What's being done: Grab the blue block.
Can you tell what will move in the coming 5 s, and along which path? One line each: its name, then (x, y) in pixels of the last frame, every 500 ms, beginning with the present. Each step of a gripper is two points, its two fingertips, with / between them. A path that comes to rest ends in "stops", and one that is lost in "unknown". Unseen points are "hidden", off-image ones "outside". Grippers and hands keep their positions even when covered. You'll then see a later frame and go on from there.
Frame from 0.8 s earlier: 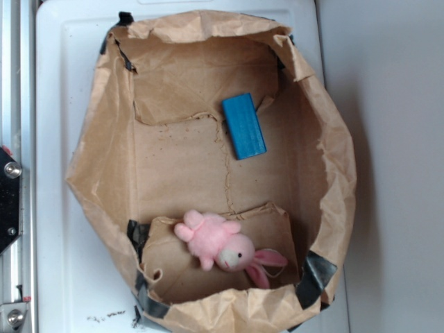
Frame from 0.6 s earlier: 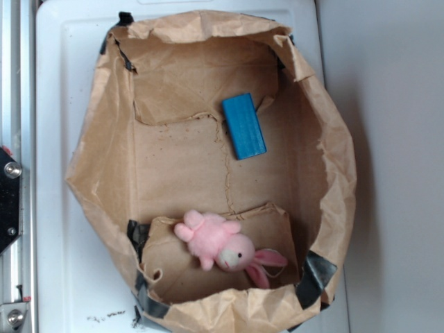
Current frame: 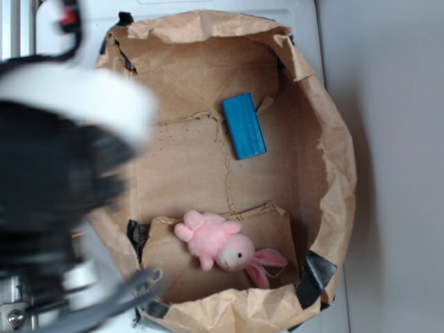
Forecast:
black robot gripper: (52, 156)/(111, 170) (150, 136)/(224, 153) (172, 129)/(251, 147) (171, 134)/(243, 151) (182, 140)/(250, 160) (186, 141)/(262, 153) (185, 143)/(263, 149) (185, 148)/(264, 145) (188, 150)/(266, 141) (190, 152)/(267, 138) (198, 151)/(274, 133)

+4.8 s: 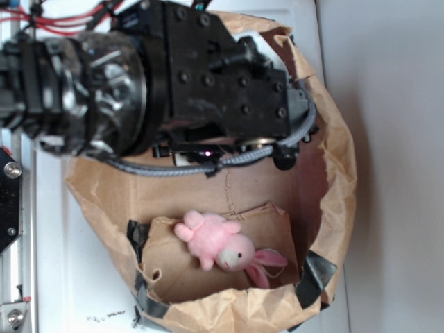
black robot gripper: (191, 153)/(267, 135) (209, 149)/(284, 129) (228, 145)/(302, 123) (241, 142)/(312, 118) (230, 142)/(295, 119) (220, 142)/(278, 121) (217, 140)/(265, 122) (226, 133)/(260, 123) (228, 132)/(257, 123) (203, 134)/(233, 130) (173, 131)/(204, 144)

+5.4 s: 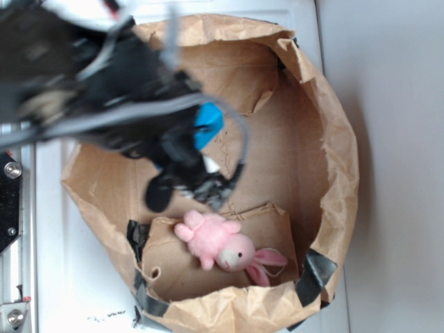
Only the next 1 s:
blue rectangular block: (189, 136) (199, 130) hidden

